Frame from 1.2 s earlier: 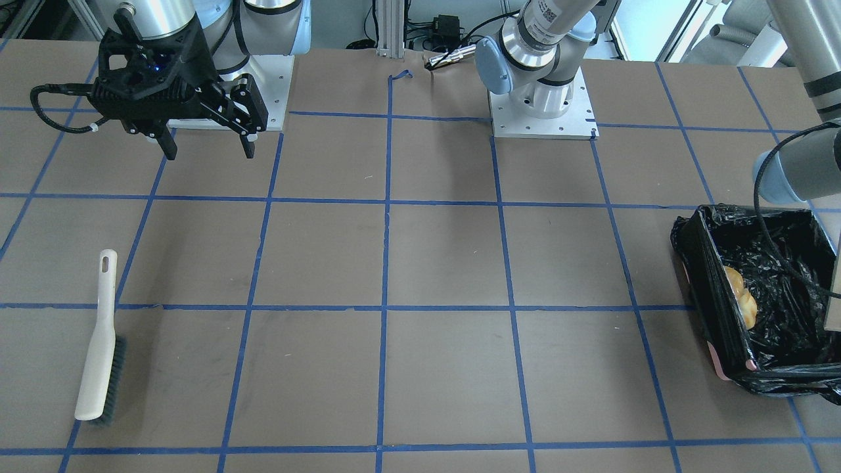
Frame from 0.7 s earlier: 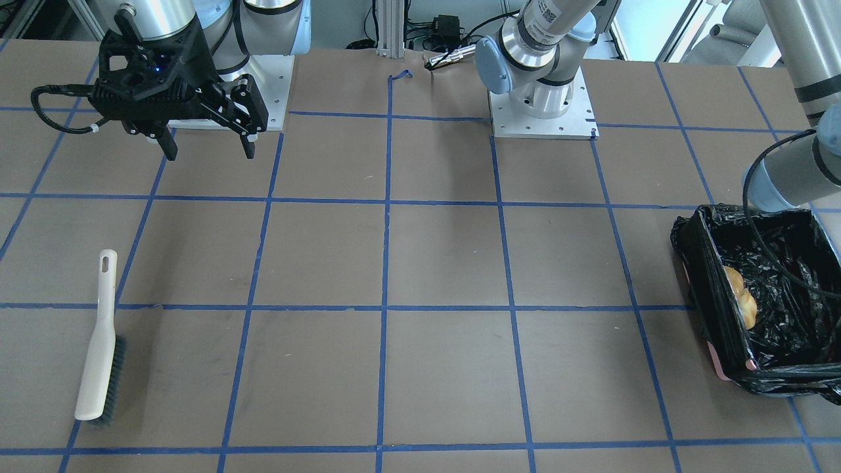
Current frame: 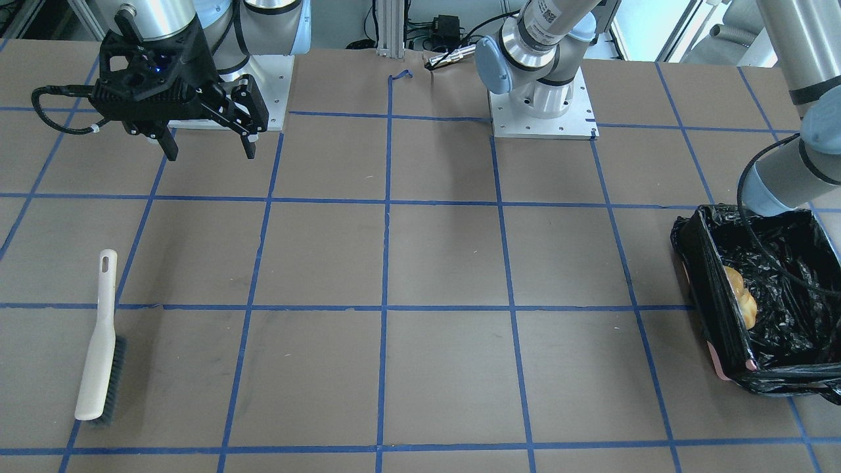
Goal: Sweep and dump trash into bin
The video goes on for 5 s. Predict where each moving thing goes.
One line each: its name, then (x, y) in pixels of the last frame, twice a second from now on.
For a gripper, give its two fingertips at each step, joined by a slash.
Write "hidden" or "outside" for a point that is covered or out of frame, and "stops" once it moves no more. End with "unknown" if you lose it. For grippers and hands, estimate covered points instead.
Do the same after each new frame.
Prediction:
white plastic dustpan: hidden hidden hidden hidden hidden hidden hidden (772, 268) (684, 286) (622, 317) (560, 348)
robot's left gripper: outside outside outside outside outside outside outside outside (803, 287)/(804, 307) (701, 308)/(706, 327) (649, 331)/(655, 350)

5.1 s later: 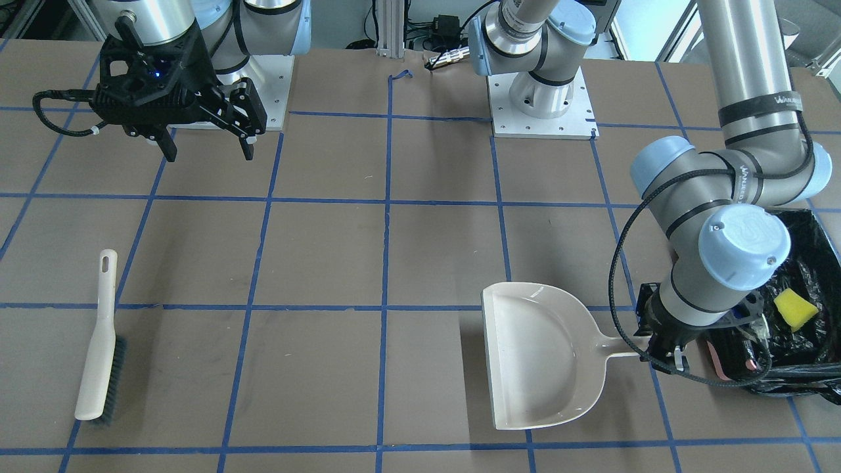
white plastic dustpan: (552, 352) (546, 366) (541, 377) (541, 382) stops
robot's left gripper: (644, 334)/(650, 353) (625, 357)/(631, 375) (626, 365)/(631, 384) (625, 368)/(631, 386) (625, 358)/(635, 392) (629, 345)/(643, 390) (648, 310)/(641, 360) (632, 283)/(594, 318) (597, 260)/(545, 279) (596, 203)/(537, 208) (594, 153)/(533, 146)

